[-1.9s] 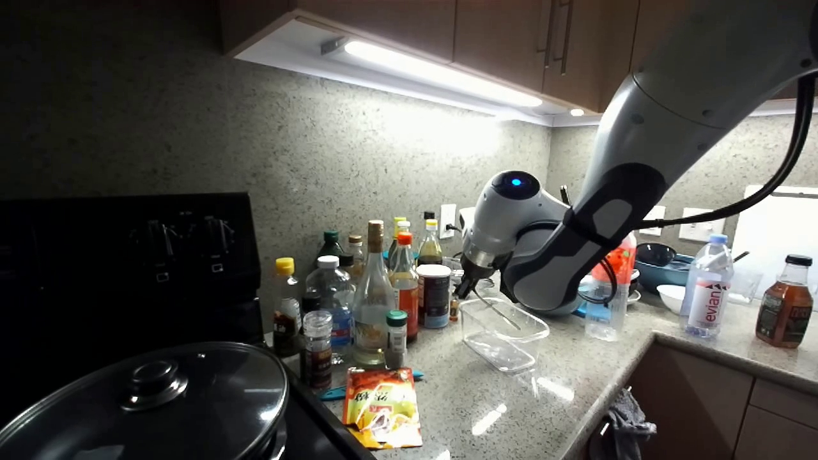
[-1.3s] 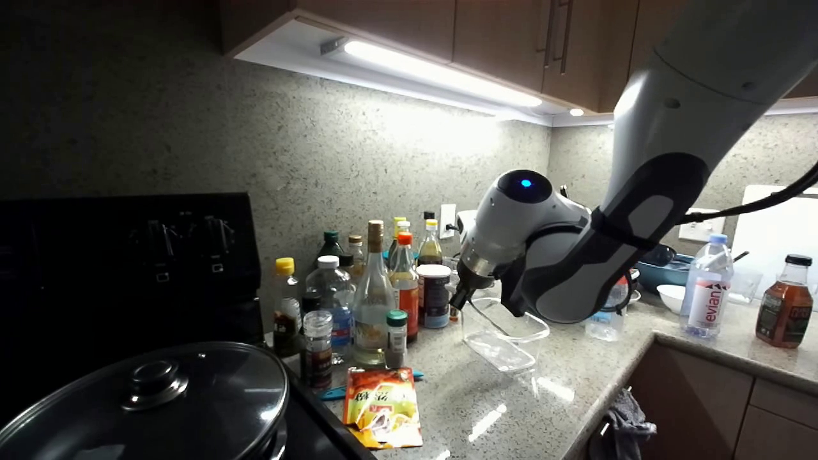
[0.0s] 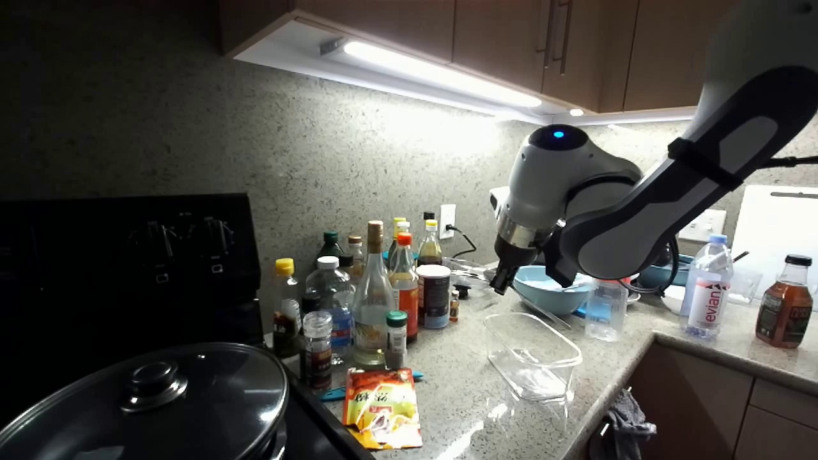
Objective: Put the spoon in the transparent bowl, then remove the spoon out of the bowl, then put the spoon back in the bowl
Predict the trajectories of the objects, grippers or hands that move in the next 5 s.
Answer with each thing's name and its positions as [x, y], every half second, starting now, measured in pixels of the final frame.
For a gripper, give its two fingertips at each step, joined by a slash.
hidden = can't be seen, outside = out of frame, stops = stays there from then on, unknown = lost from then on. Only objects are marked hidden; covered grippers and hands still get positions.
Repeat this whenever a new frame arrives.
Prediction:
metal spoon: [534, 304] [552, 316] [571, 328] [584, 331] [589, 317] [572, 318] [546, 325] [533, 328] [547, 334] [545, 340] [538, 341]
gripper: [501, 290]/[500, 292] [537, 289]/[536, 290] [552, 309]/[551, 310] [544, 322]/[543, 323] [564, 290]/[563, 291] [545, 303]/[543, 304] [514, 315]/[513, 315] [506, 311]/[505, 312] [527, 314]/[526, 315] [521, 326]/[520, 327] [517, 330]/[514, 331]

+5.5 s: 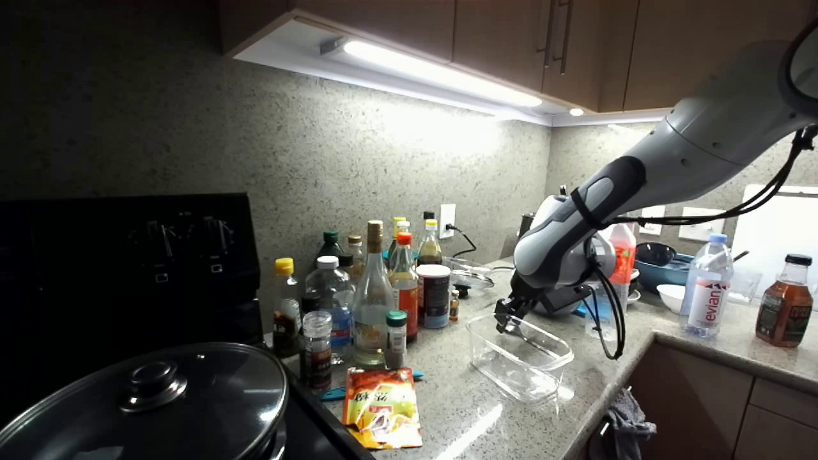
gripper: [516, 324]/[500, 330] [505, 296]/[482, 309] [505, 299]/[482, 312] [496, 292]/[474, 304] [496, 291]/[473, 303] [504, 287]/[481, 299] [519, 284]/[494, 297] [520, 284]/[494, 297] [520, 287]/[495, 300] [520, 294]/[494, 306] [519, 304]/[494, 313]

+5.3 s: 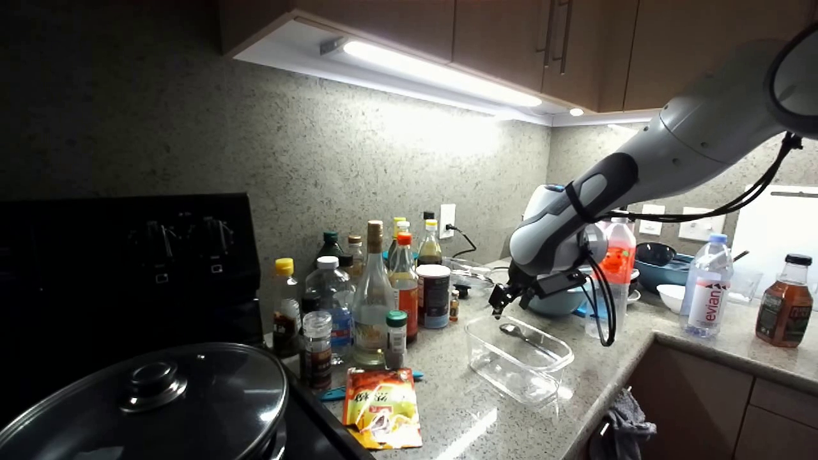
metal spoon: [528, 341] [528, 341] [528, 341] [542, 343] [554, 345] [555, 345] [555, 345] [553, 345] [539, 340] [518, 338] [520, 339]
gripper: [522, 308]/[497, 317] [522, 302]/[497, 311] [522, 302]/[497, 311] [525, 306]/[501, 316] [549, 327]/[522, 336] [549, 327]/[521, 335] [542, 327]/[524, 332] [539, 327]/[526, 331] [519, 321]/[507, 324] [497, 317]/[484, 321] [496, 319]/[486, 322]

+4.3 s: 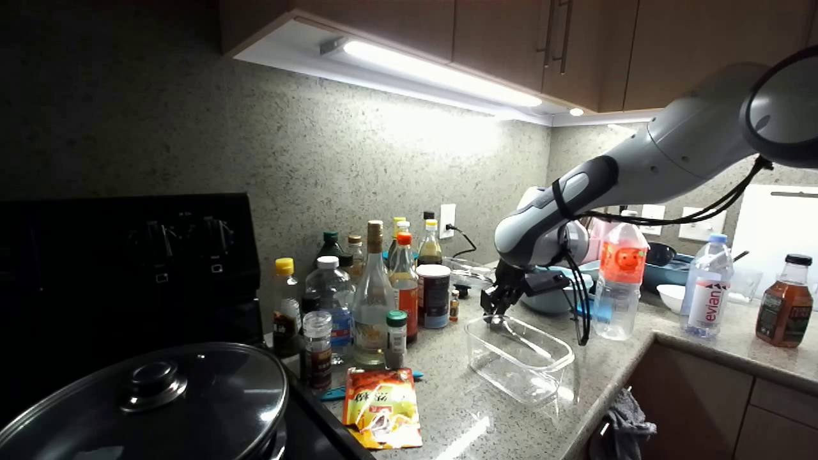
metal spoon: [518, 337] [518, 339] [527, 341] [530, 342] [530, 341] [526, 335] [520, 325] [515, 314] [516, 304] [520, 295] [537, 288]
gripper: [499, 317]/[487, 321] [496, 318]/[484, 321] [513, 325]/[497, 330] [525, 328]/[507, 333] [525, 327]/[515, 331] [522, 325]/[512, 328] [503, 298]/[493, 302] [505, 288]/[494, 293] [505, 272]/[495, 277] [506, 266]/[495, 271] [523, 257]/[512, 264]

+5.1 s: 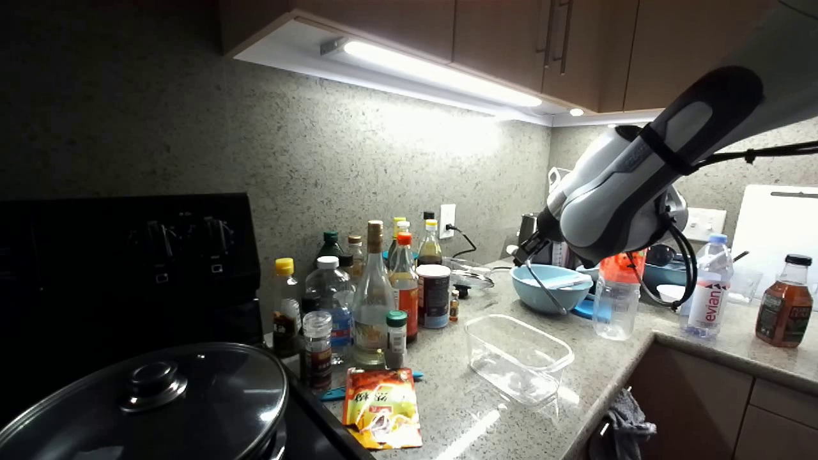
metal spoon: [542, 286] [534, 294] [532, 302] [529, 329] [525, 328] [521, 326] [516, 323] [504, 316] [504, 317] [519, 325] [536, 334]
transparent rectangular bowl: [518, 359] [518, 359] [518, 359] [518, 359] [520, 354] [523, 349] [525, 344] [517, 335] [519, 336] [528, 339] [539, 343]
gripper: [527, 256]/[517, 264] [512, 264]/[504, 273] [507, 272]/[499, 281] [503, 302]/[495, 310] [503, 296]/[496, 303] [498, 304]/[492, 308] [501, 295]/[493, 302] [489, 285]/[480, 293] [489, 288]/[480, 297] [490, 267]/[480, 275] [524, 293]/[514, 302]

